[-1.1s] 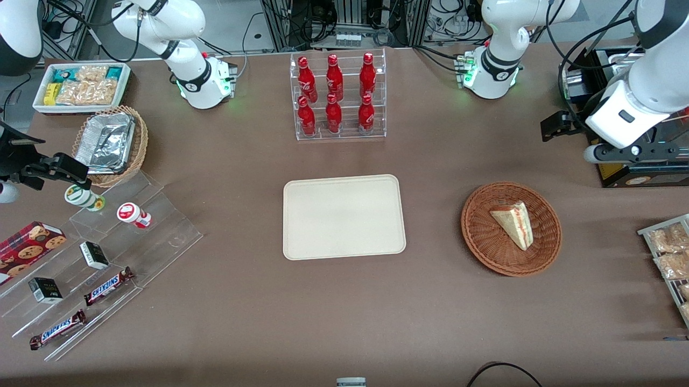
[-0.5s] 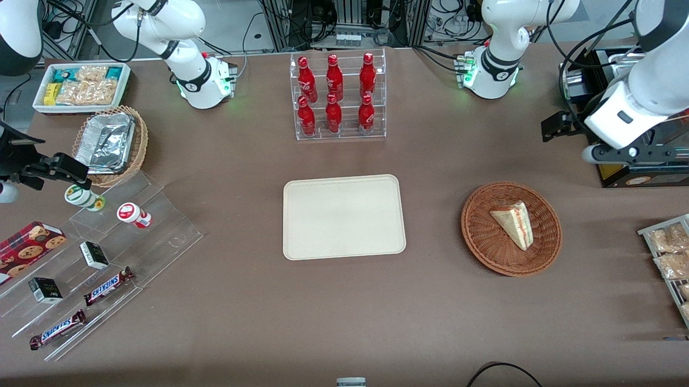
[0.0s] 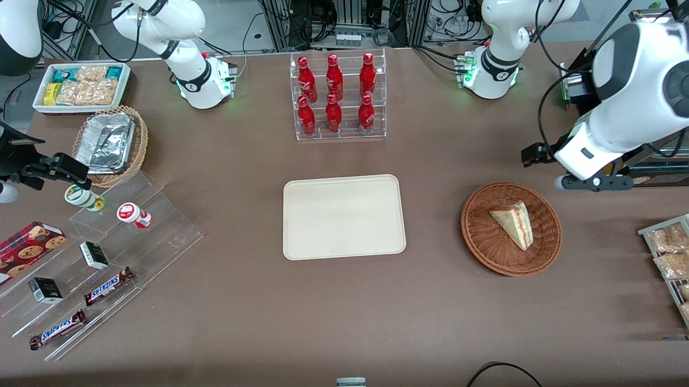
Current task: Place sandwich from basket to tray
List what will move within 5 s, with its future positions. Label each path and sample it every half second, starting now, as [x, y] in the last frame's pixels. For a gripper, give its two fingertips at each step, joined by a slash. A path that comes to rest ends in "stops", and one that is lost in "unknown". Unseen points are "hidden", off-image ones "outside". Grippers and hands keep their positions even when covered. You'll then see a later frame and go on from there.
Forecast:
triangular sandwich: [515, 223] [515, 223] [515, 223] [515, 223] [515, 223] [515, 223] [516, 223] [518, 223] [493, 219] [433, 217] [394, 217]
gripper: [527, 163]/[565, 163] [512, 182]/[546, 182] [509, 191]/[542, 191] [514, 207]/[541, 196] [512, 213]/[533, 196] [507, 219]/[528, 202] [504, 222]/[525, 205] [512, 218]/[522, 211] [496, 209]/[501, 207] [434, 204]/[438, 204] [382, 205]/[387, 204]

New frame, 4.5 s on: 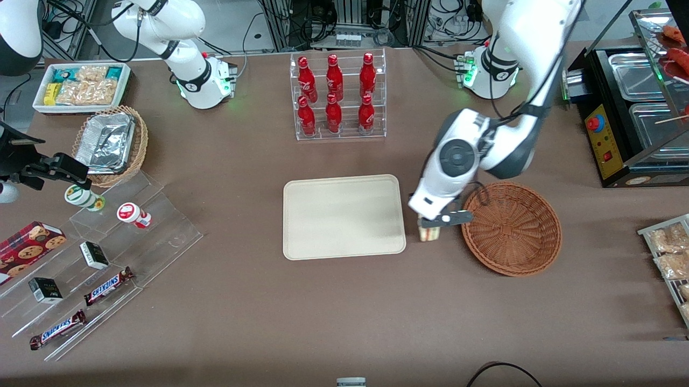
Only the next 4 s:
triangular sandwich: [428, 217] [391, 217] [354, 216] [345, 216] stops
gripper: [429, 204]/[434, 203] [379, 205]/[383, 204] [349, 204]/[353, 203] [343, 205]/[347, 204] [334, 207]/[353, 202] [340, 195]/[372, 188] [404, 199]/[440, 194] [471, 191]/[510, 190] [531, 158]/[571, 161]

